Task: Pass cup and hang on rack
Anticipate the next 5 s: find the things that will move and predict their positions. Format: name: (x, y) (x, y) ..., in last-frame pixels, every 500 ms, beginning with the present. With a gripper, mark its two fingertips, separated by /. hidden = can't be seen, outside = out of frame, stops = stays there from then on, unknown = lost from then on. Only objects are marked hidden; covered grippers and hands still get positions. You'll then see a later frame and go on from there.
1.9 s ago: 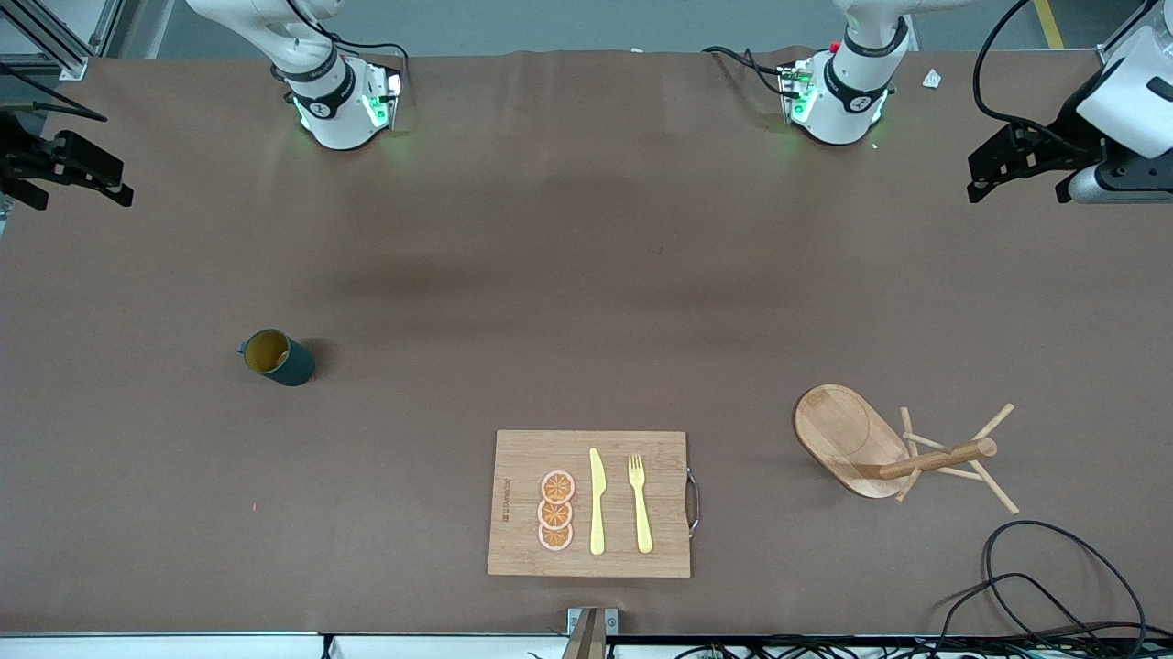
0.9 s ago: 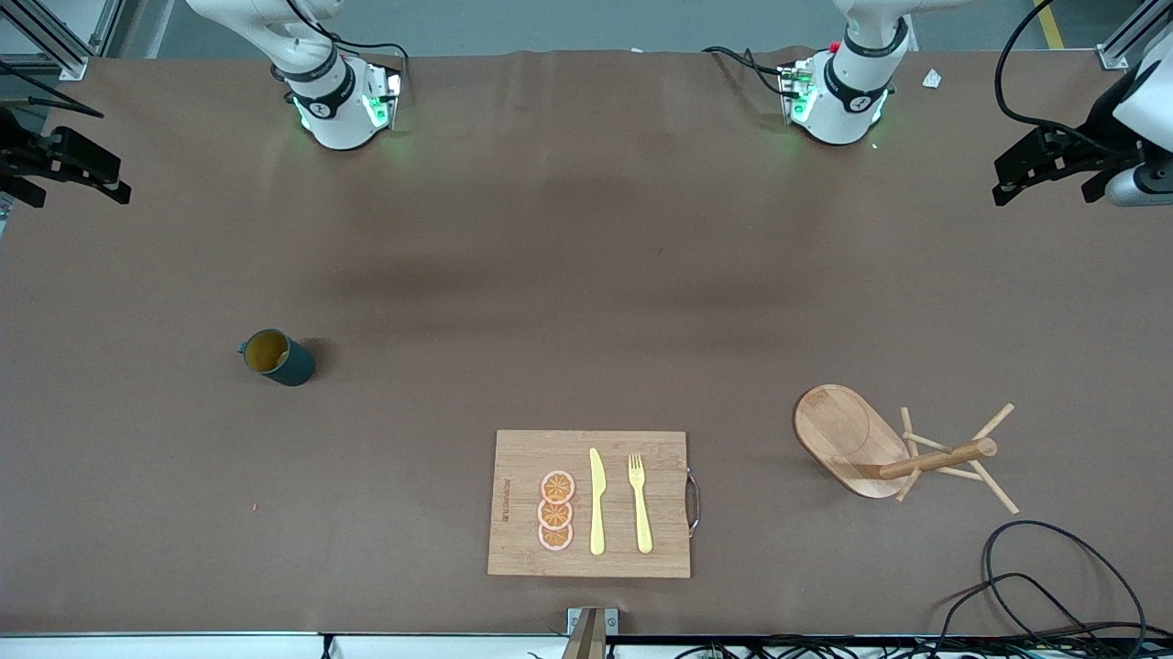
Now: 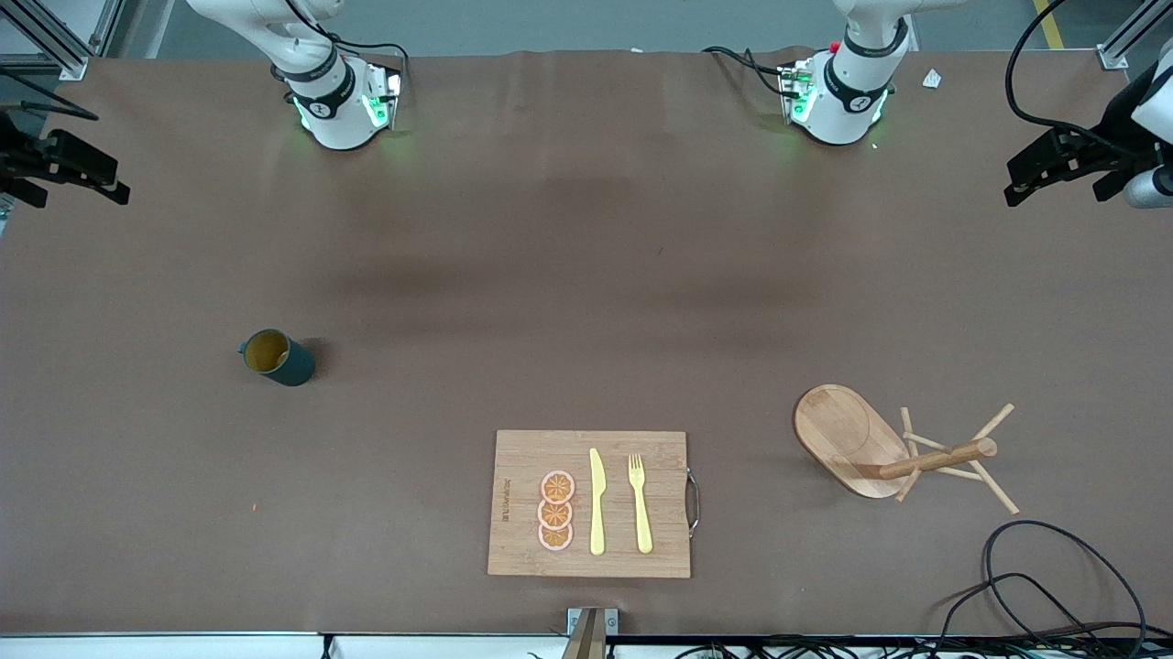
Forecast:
dark teal cup: (277, 357) (277, 357) (277, 357) (277, 357) (277, 357) (280, 357) (302, 352) (392, 322) (482, 293) (578, 282) (592, 294)
robot's left gripper: (1011, 200)/(1093, 195) (1009, 201)/(1091, 196) (1007, 205)/(1088, 200) (1002, 209)/(1083, 205) (1000, 211)/(1081, 207) (999, 213)/(1079, 208) (999, 214)/(1079, 210) (998, 220)/(1078, 216) stops
robot's right gripper: (49, 201)/(125, 198) (93, 278)/(157, 277) (151, 347)/(207, 338) (197, 367)/(245, 354) (226, 366)/(262, 352) (250, 359)/(257, 356) (255, 361)/(258, 360) (322, 332)/(324, 332) (453, 288)/(455, 289) (562, 272)/(565, 273) (577, 284)/(579, 285)

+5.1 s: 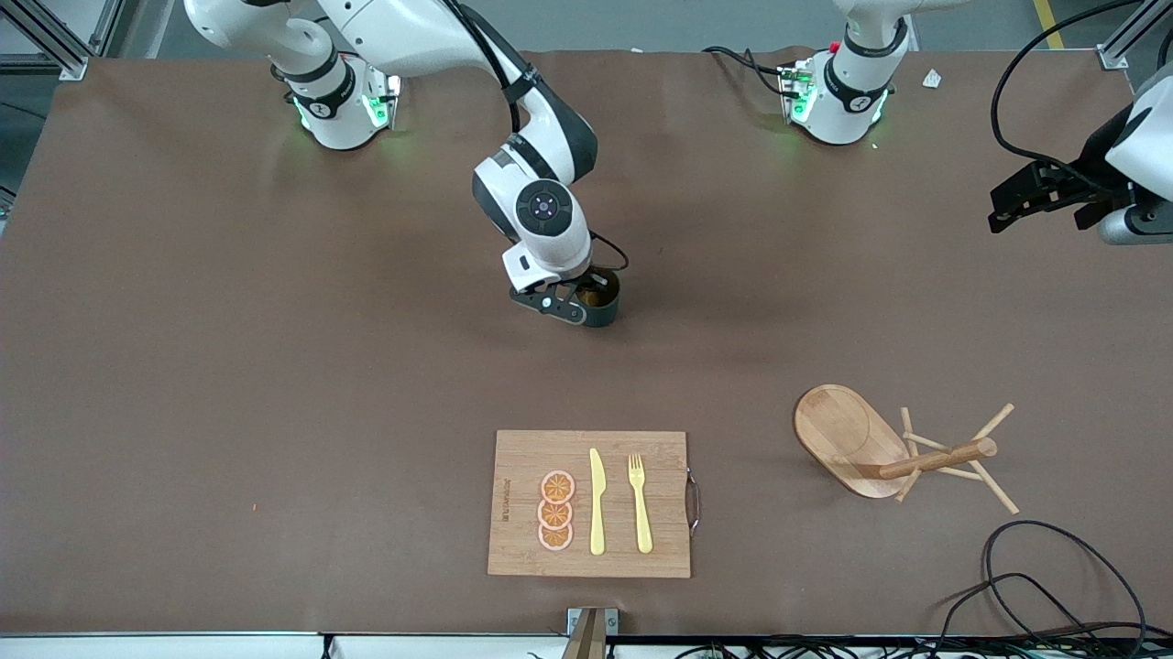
robot's left gripper: (994, 227)/(1074, 223) (990, 226)/(1069, 224) (966, 230)/(1044, 230) (860, 230)/(934, 223) (765, 255)/(833, 238) (645, 267)/(701, 245) (579, 246)/(621, 216) (566, 251)/(605, 225) (559, 267)/(594, 244) (561, 271)/(590, 253) (558, 279)/(583, 263)
robot's right gripper: (577, 285)/(579, 286) (574, 284)/(582, 287) (558, 277)/(601, 290) (436, 297)/(492, 301) (262, 330)/(322, 322) (123, 336)/(190, 333) (88, 333)/(153, 333) (114, 340)/(182, 336) (116, 341)/(184, 337) (103, 333)/(169, 331) (97, 319)/(166, 315)

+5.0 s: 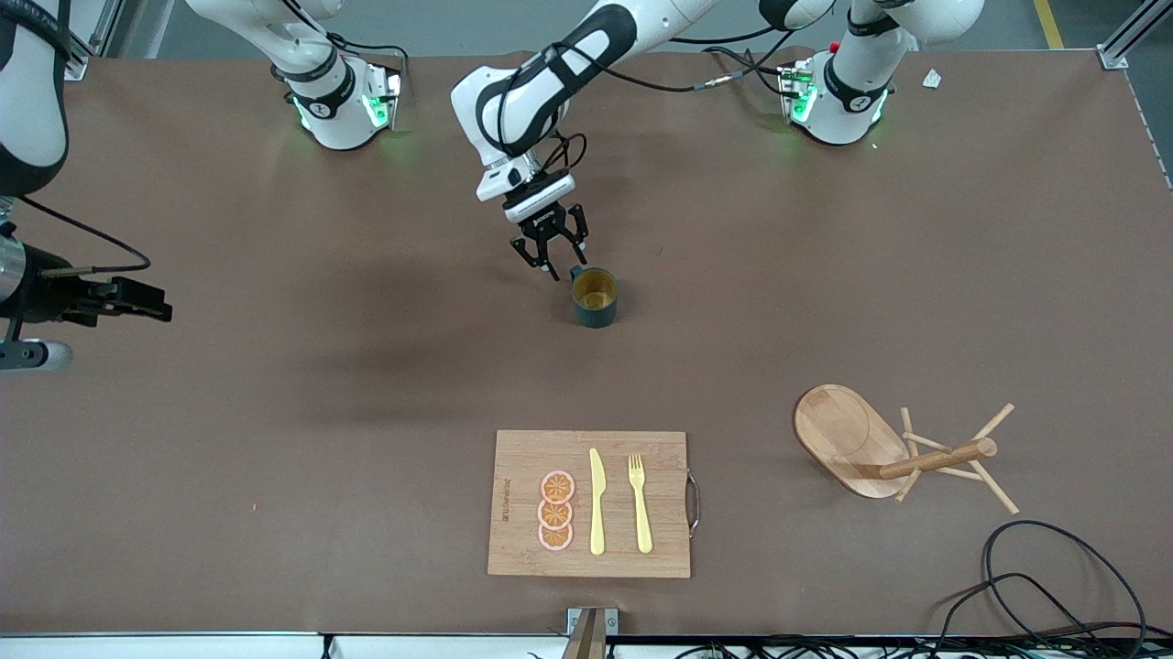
dark teal cup: (594, 297) (594, 297) (595, 296) (609, 293) (622, 290) (661, 296) (713, 307) (765, 317) (830, 355) (867, 395) (872, 414)
robot's left gripper: (558, 279)/(583, 263) (564, 285)/(586, 271) (570, 287)/(588, 276) (575, 279)/(583, 274) (584, 274)/(593, 267) (632, 276)/(641, 266) (679, 277)/(687, 265) (736, 293)/(742, 279) (841, 340)/(844, 326) (884, 393)/(884, 378) (894, 411)/(892, 397)
robot's right gripper: (97, 318)/(166, 314) (80, 261)/(152, 256) (63, 224)/(136, 219) (56, 211)/(131, 206) (60, 211)/(134, 206) (59, 210)/(134, 204) stops

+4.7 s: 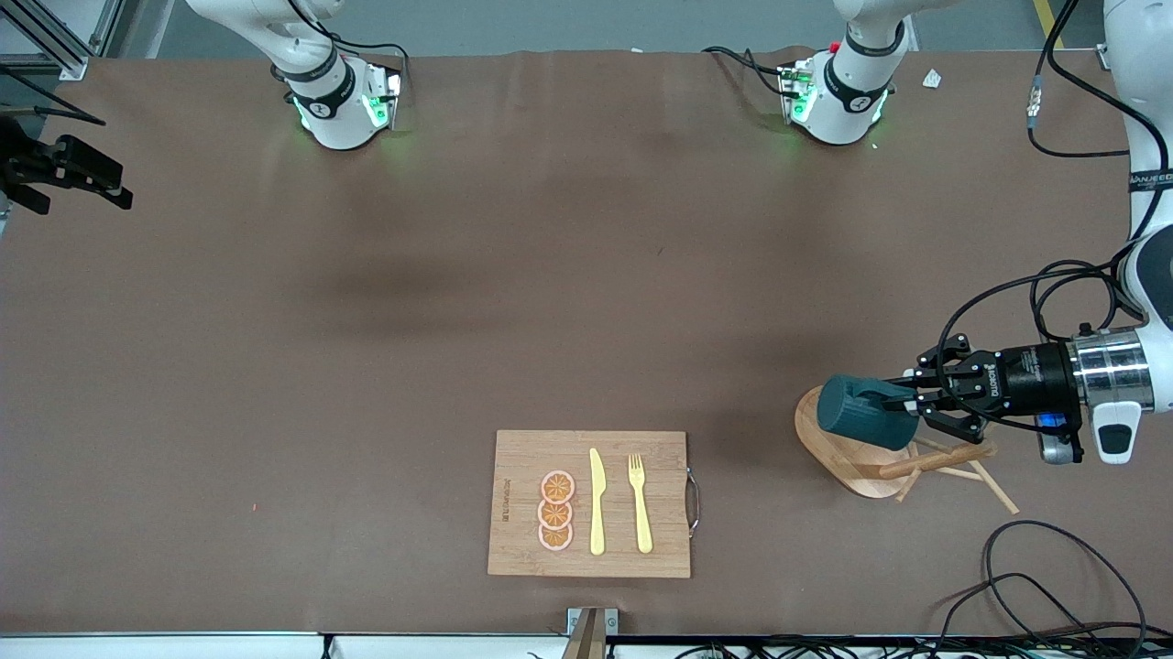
dark teal cup: (867, 410) (877, 417) (888, 424) (898, 429) (905, 434) stops
robot's left gripper: (884, 404)/(883, 390) (900, 415)/(898, 401) (911, 422)/(908, 408) (923, 429)/(920, 415) (932, 431)/(928, 417) (940, 447)/(929, 406) (982, 461)/(959, 396) (911, 391)/(924, 337) (882, 351)/(934, 318) (955, 293)/(1037, 276) (1032, 207)/(1120, 200)

